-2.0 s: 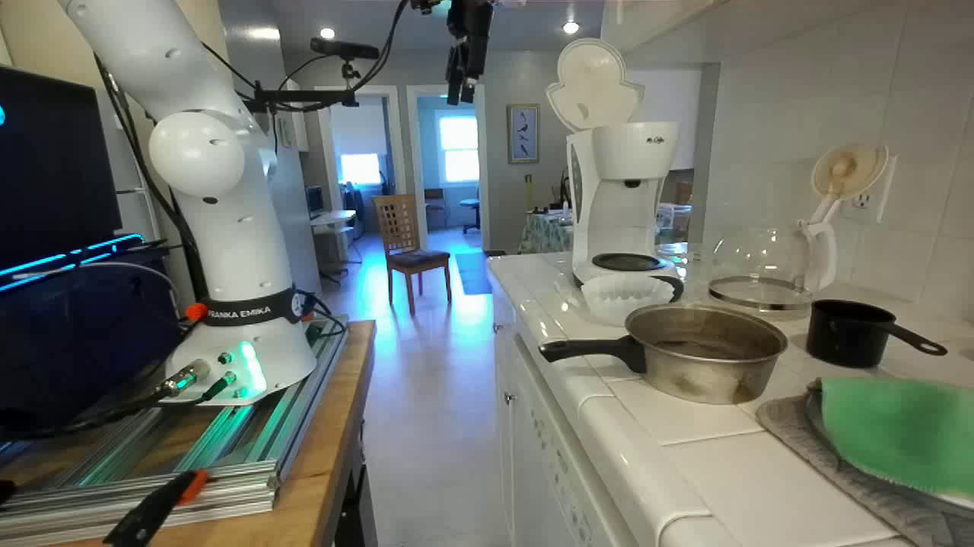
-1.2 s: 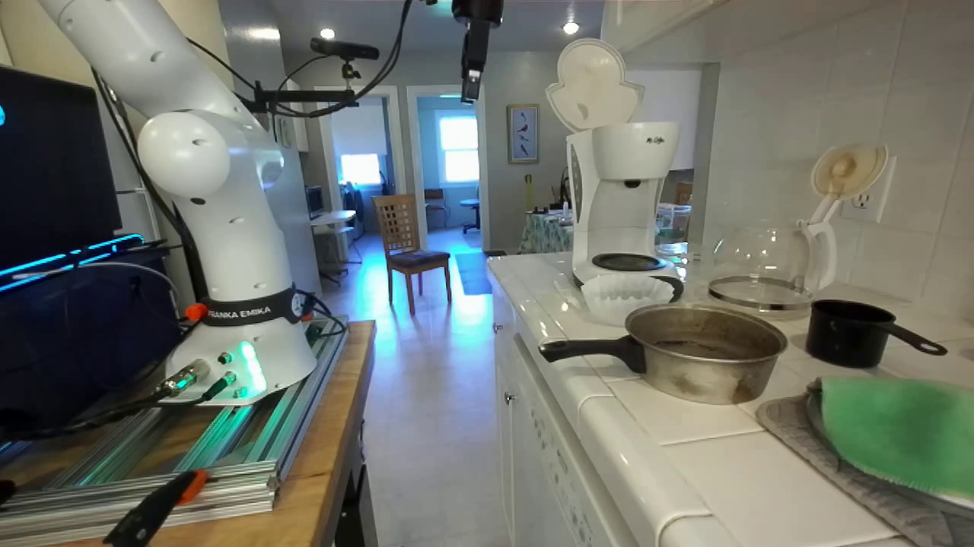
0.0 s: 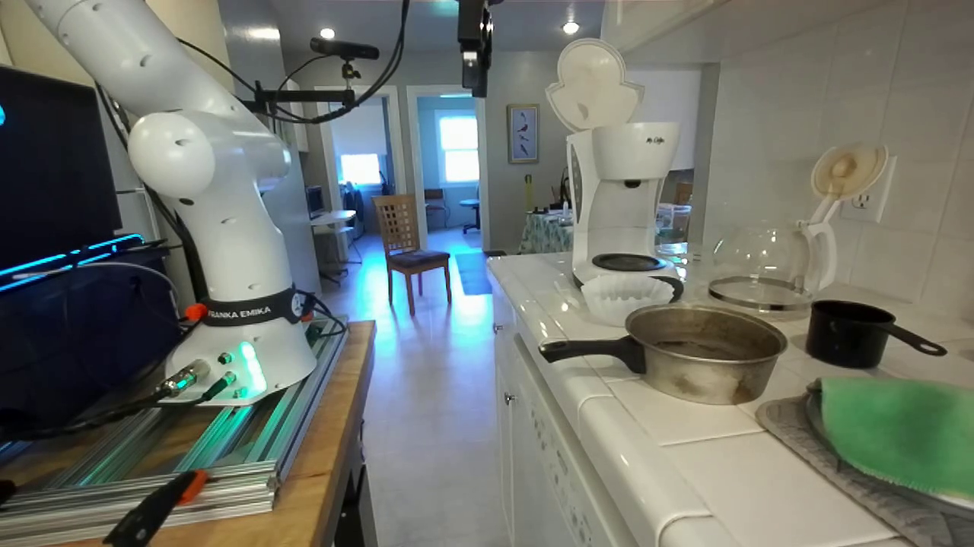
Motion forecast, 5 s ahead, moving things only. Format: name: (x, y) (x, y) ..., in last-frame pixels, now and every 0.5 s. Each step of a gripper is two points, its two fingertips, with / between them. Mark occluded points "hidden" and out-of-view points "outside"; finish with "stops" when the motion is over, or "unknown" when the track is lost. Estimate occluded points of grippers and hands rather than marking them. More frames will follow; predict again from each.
gripper: (472, 87)/(481, 97) (506, 82)/(524, 88) (568, 88)/(577, 97) (573, 94)/(580, 104) (589, 98)/(596, 110) (718, 112)/(692, 131) (821, 148)/(754, 166) (830, 145)/(760, 165) (830, 145)/(760, 165) (875, 155)/(793, 172) outside/(899, 193)

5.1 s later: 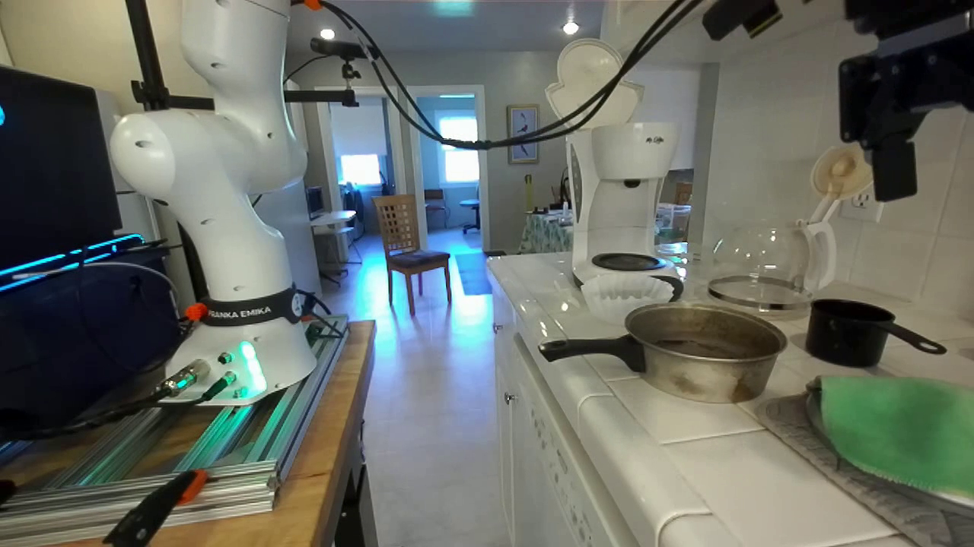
green cloth: (928, 432) (928, 432) (928, 432) (928, 432) (928, 430) (927, 426) (932, 420) (954, 390) (962, 312) (928, 278) (880, 264)
metal pot lid: (931, 447) (931, 447) (931, 447) (931, 447) (931, 446) (931, 445) (937, 441) (957, 411) (963, 336) (924, 301) (871, 286)
gripper: outside/(902, 201) outside/(904, 263) outside/(882, 312) outside/(895, 349) outside/(896, 364) (957, 423)/(905, 386) (955, 421)/(928, 402) outside/(969, 379) outside (952, 245)/(924, 239) (842, 241)/(822, 235)

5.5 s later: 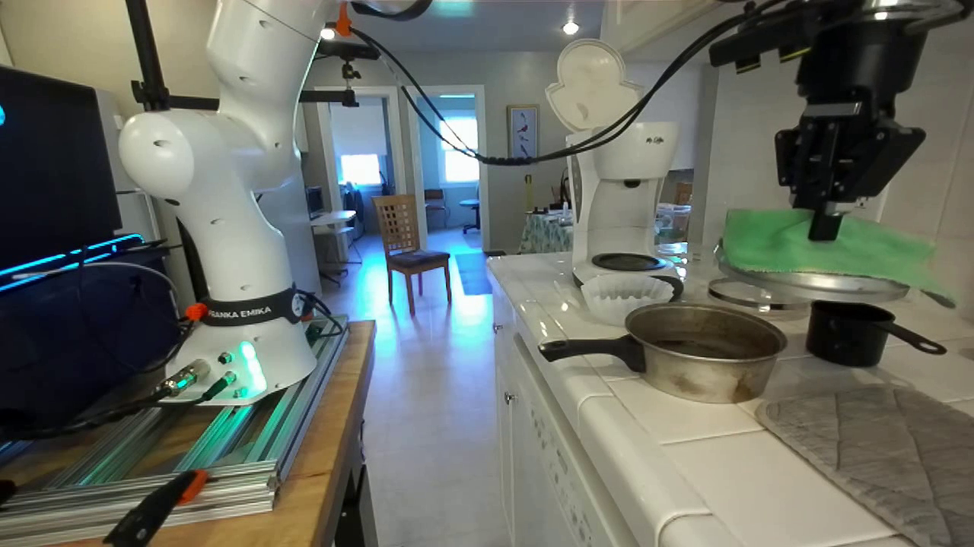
green cloth: (829, 249) (807, 246) (774, 253) (754, 268) (737, 284) (734, 289) (732, 295) (728, 296) (724, 298) stops
metal pot lid: (814, 269) (794, 266) (764, 274) (744, 287) (726, 301) (724, 306) (721, 311) (717, 313) (712, 315) stops
gripper: (821, 240)/(802, 234) (802, 239)/(784, 233) (772, 245)/(756, 240) (754, 260)/(738, 255) (730, 276)/(716, 271) (725, 287)/(711, 282) (726, 287)/(712, 281) (707, 283)/(694, 278) (711, 290)/(699, 285) stops

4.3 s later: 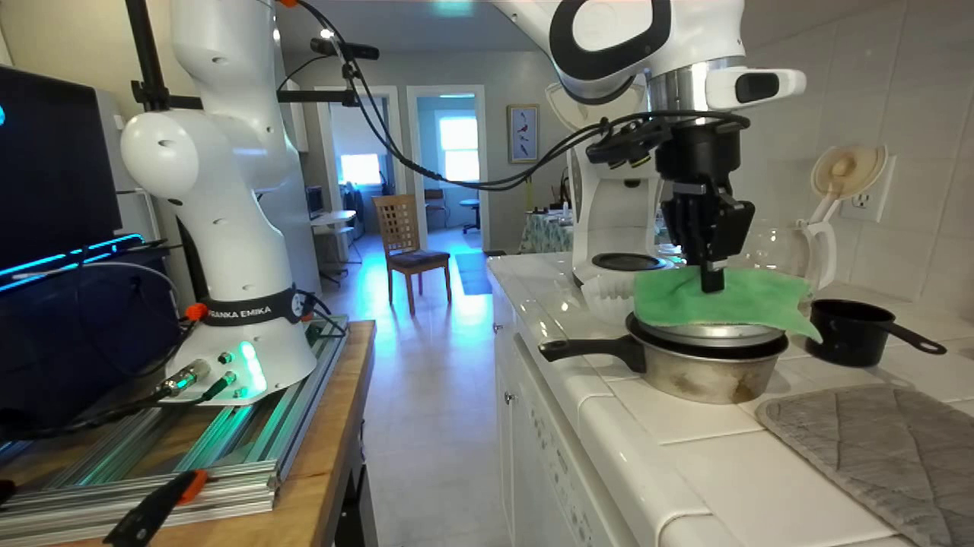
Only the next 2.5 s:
green cloth: (721, 299) (720, 301) (718, 310) (715, 319) stops
gripper: (712, 290)/(700, 285) (710, 292)/(698, 286) (709, 300)/(697, 294) (719, 303)/(693, 289) (737, 284)/(692, 265) (731, 258)/(687, 242)

